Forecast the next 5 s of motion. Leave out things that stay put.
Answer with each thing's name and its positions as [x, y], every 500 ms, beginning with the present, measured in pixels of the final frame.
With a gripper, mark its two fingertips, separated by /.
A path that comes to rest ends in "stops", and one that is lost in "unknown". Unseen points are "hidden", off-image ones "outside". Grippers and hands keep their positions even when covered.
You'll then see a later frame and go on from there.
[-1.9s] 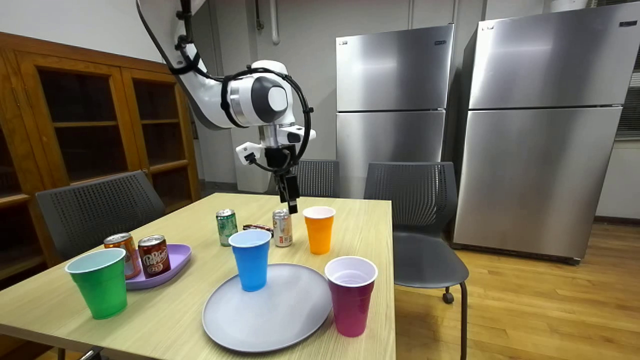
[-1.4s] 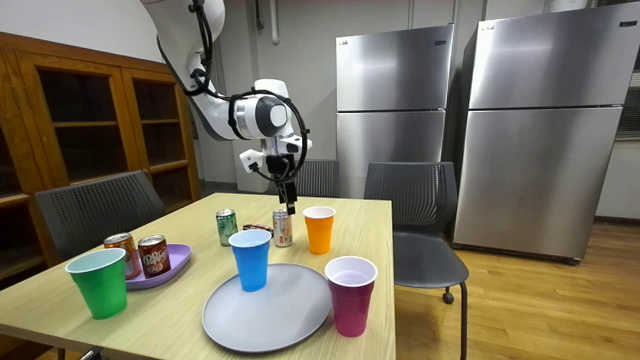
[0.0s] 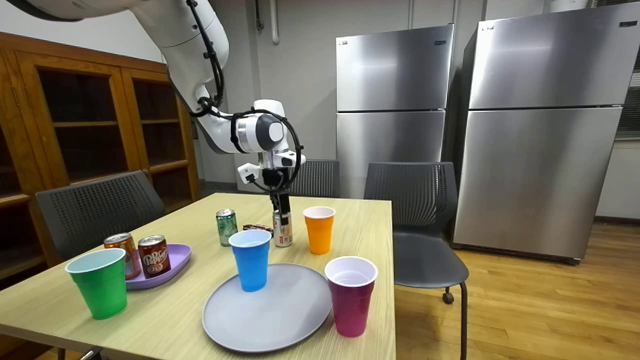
silver Diet Coke can: [283, 228] [283, 228] [283, 228] [283, 228] [283, 228] [283, 228] [283, 228] [282, 227] [274, 208] [266, 190] [244, 178]
gripper: [286, 225]/[277, 216] [286, 225]/[277, 216] [288, 227]/[280, 218] [292, 227]/[283, 219] [287, 227]/[277, 218] [286, 227]/[277, 218] [287, 229]/[278, 220] [286, 230]/[279, 224] [282, 217]/[276, 211] [270, 192]/[263, 186] [248, 178]/[240, 173]

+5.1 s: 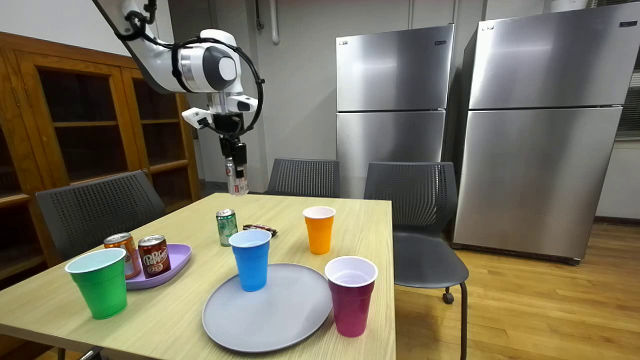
silver Diet Coke can: [237, 177] [212, 176] [200, 177] [189, 189] [180, 205] [175, 217] [173, 226] [175, 233] [176, 237] [173, 241] [172, 242]
gripper: [241, 177]/[233, 172] [217, 176]/[208, 171] [206, 177]/[196, 172] [196, 187]/[185, 181] [187, 207]/[174, 202] [183, 218]/[169, 213] [181, 226]/[166, 221] [183, 234]/[168, 228] [184, 237]/[168, 232] [184, 237]/[166, 232] [186, 235]/[161, 229]

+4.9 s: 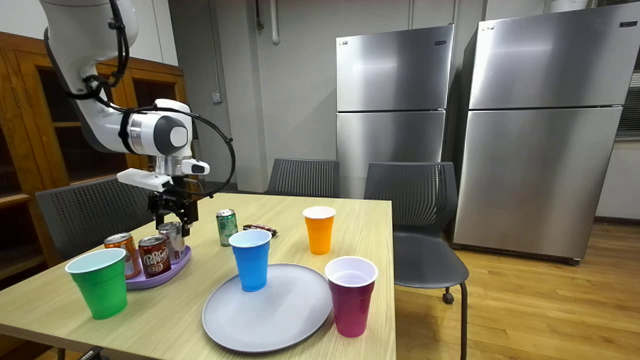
gripper: [186, 235]/[161, 229] [202, 223]/[178, 217] [214, 213]/[191, 208] [216, 213]/[193, 207] [231, 207]/[209, 202] [235, 210]/[214, 204] [238, 214]/[217, 208] stops

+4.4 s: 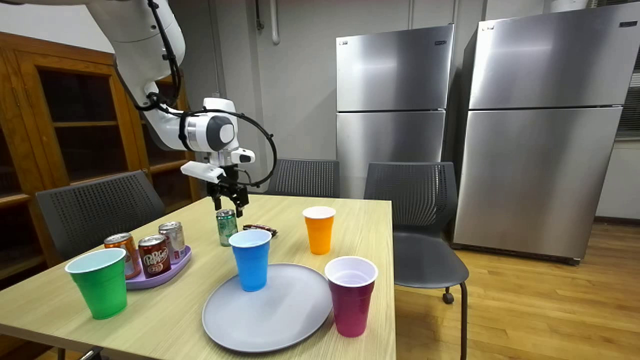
green soda can: [227, 228] [227, 228] [227, 228] [225, 225] [219, 217] [213, 209] [201, 204] [180, 203] [163, 206] [155, 214] [150, 222]
gripper: [240, 216]/[219, 210] [239, 217]/[219, 212] [239, 219]/[218, 213] [236, 222]/[219, 218] [235, 223]/[220, 219] [228, 211]/[213, 208] [213, 198]/[196, 195] [191, 197]/[172, 194] [173, 202]/[152, 200] [169, 208]/[145, 207] [164, 215]/[139, 215]

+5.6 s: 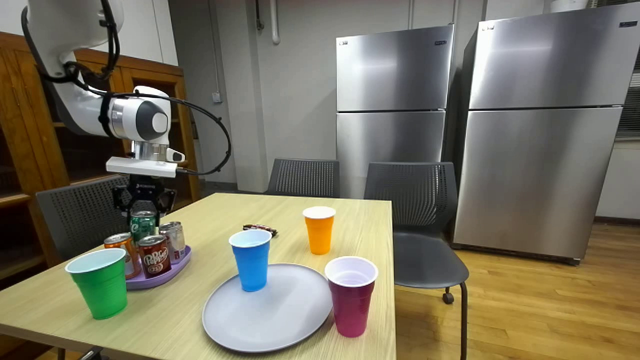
gripper: [157, 225]/[132, 225] [158, 228]/[132, 228] [160, 232]/[135, 233] [164, 231]/[131, 233] [165, 225]/[128, 226] [169, 206]/[133, 207] [175, 191]/[138, 191] [176, 190]/[139, 190] [176, 190]/[139, 190] [173, 188]/[135, 189] [160, 174]/[119, 176]

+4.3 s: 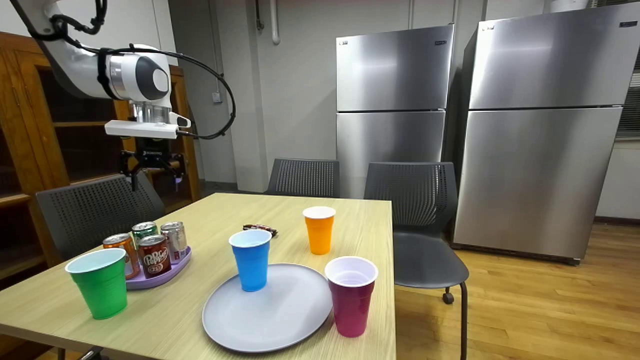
gripper: [175, 191]/[138, 191] [164, 177]/[125, 179] [154, 176]/[111, 179] [154, 190]/[109, 193] [153, 204]/[106, 208] [150, 213]/[103, 217] [146, 222]/[100, 226] [144, 231]/[97, 235] [140, 240]/[94, 245] [138, 249]/[91, 253] [139, 249]/[93, 253]

